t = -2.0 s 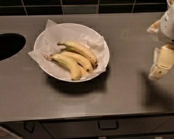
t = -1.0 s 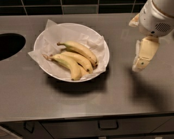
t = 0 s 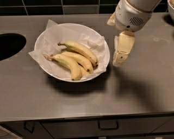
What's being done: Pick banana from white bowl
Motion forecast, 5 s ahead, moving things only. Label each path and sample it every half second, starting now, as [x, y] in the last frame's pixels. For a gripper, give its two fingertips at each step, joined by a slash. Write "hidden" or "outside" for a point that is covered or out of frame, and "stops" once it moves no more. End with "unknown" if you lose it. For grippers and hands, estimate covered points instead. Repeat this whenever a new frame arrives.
robot gripper: [116, 65]/[109, 23] [110, 64]/[104, 24] [104, 63]/[99, 25] [98, 62]/[96, 29] [93, 59]/[93, 37] [94, 61]/[94, 33] [95, 64]/[94, 29] [85, 62]/[84, 34] [78, 59]/[78, 40] [80, 57]/[81, 41] [80, 53]/[81, 38]

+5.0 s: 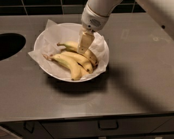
robot gripper: [80, 53]/[81, 38] [79, 51]/[80, 36] [77, 50]/[77, 37] [77, 50]/[78, 37] [77, 51]/[78, 37] [78, 51]/[78, 37] [78, 52]/[79, 38] [78, 53]/[79, 39] [78, 54]/[79, 41] [78, 55]/[79, 43] [79, 55]/[80, 46]

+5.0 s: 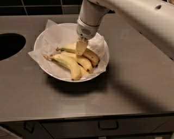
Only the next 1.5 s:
yellow banana: [81, 51] [82, 51] [83, 50] [81, 46]
robot gripper: [79, 55]/[80, 46] [79, 55]/[80, 46] [80, 53]/[81, 45] [79, 50]/[80, 40]

